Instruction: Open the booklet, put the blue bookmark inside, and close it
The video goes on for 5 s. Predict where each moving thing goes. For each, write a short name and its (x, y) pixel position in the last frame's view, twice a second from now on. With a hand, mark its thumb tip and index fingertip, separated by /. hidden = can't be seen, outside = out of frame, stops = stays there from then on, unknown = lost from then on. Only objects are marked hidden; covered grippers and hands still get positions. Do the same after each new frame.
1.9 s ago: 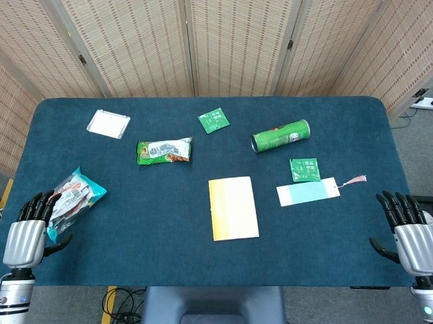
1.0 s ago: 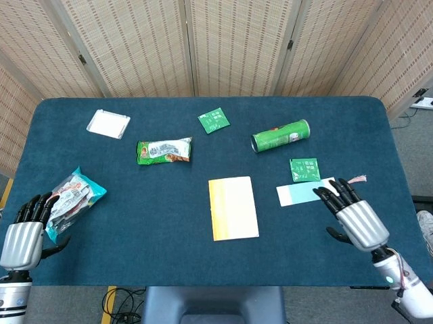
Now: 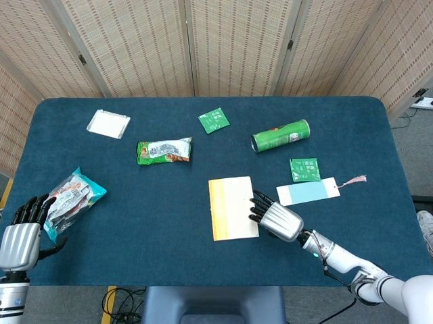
white and yellow booklet: (233, 209) (233, 209) (233, 209) (231, 207) (226, 205) (221, 203) (224, 204) (237, 209) (246, 212) (244, 213) (234, 217)
right hand: (269, 232)/(250, 217) (264, 229)/(246, 216) (258, 227)/(242, 216) (254, 227)/(238, 217) (248, 227)/(233, 218) (242, 226)/(227, 217) (240, 225)/(226, 216) (253, 226)/(241, 216) (261, 229)/(251, 219) (245, 235)/(233, 229) (213, 246)/(199, 242)

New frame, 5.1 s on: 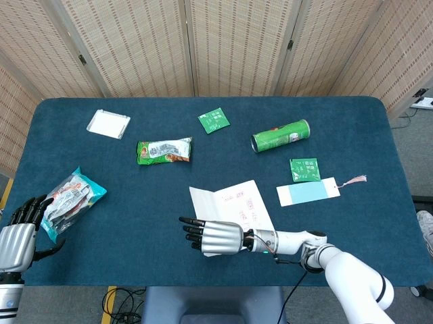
blue bookmark with pink tassel: (308, 192) (308, 192) (308, 192) (308, 192) (308, 192) (308, 192) (308, 192) (308, 192) (308, 192) (298, 193) (275, 199)
left hand: (65, 240)/(53, 198) (62, 240)/(49, 200) (62, 240)/(49, 199) (66, 239)/(54, 198) (71, 241)/(61, 200) (72, 242)/(63, 201) (69, 242)/(60, 202) (68, 243)/(57, 202) stops
right hand: (206, 248)/(192, 245) (184, 246)/(158, 242) (196, 223)/(167, 213) (258, 198)/(231, 168) (301, 208)/(279, 177) (313, 209)/(297, 181) (307, 206)/(293, 181) (305, 205)/(292, 182) (305, 204)/(292, 182) (294, 205)/(281, 186) (271, 210)/(258, 199)

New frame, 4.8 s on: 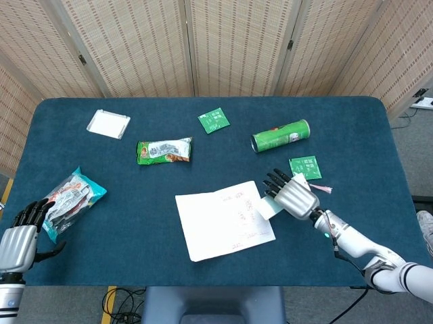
blue bookmark with pink tassel: (283, 196) (262, 203) (246, 212) (239, 223) stops
left hand: (66, 242)/(55, 202) (63, 244)/(51, 204) (61, 246)/(49, 206) (60, 248)/(48, 208) (60, 248)/(47, 208) (61, 248)/(49, 208) (60, 246)/(47, 207) (63, 246)/(52, 206) stops
right hand: (279, 207)/(266, 192) (258, 216)/(245, 209) (244, 227)/(230, 225) (239, 238)/(226, 238) (239, 235)/(227, 236) (238, 234)/(224, 235) (236, 215)/(219, 211) (254, 205)/(241, 199) (265, 197)/(255, 191) (261, 194)/(254, 190) (254, 193)/(247, 189)

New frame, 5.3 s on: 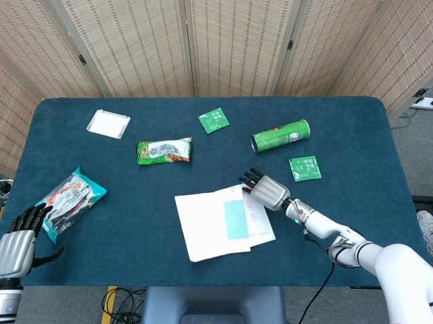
right hand: (250, 192)/(243, 188) (241, 193)/(234, 189) (245, 206)/(228, 192) (244, 233)/(213, 209) (240, 249)/(206, 225) (243, 255)/(209, 233) (243, 255)/(208, 235) (241, 254)/(206, 234) (238, 251)/(203, 232) (222, 244)/(186, 228) (187, 246)/(160, 239)

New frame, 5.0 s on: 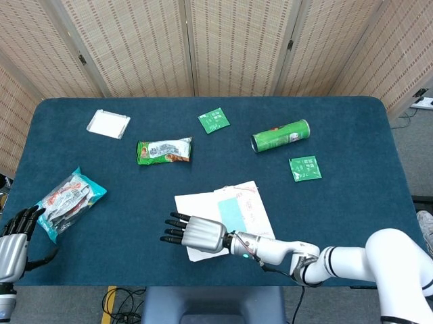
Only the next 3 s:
white and yellow booklet: (225, 221) (225, 221) (229, 219) (240, 216) (244, 215) stops
left hand: (57, 248)/(45, 209) (56, 249)/(43, 210) (57, 248)/(45, 209) (60, 246)/(48, 206) (64, 246)/(52, 205) (66, 244)/(55, 203) (72, 240)/(62, 199)
right hand: (187, 246)/(160, 239) (182, 244)/(163, 240) (190, 233)/(176, 229) (214, 217)/(197, 210) (243, 210)/(227, 203) (260, 208)/(244, 195) (298, 202)/(281, 176)

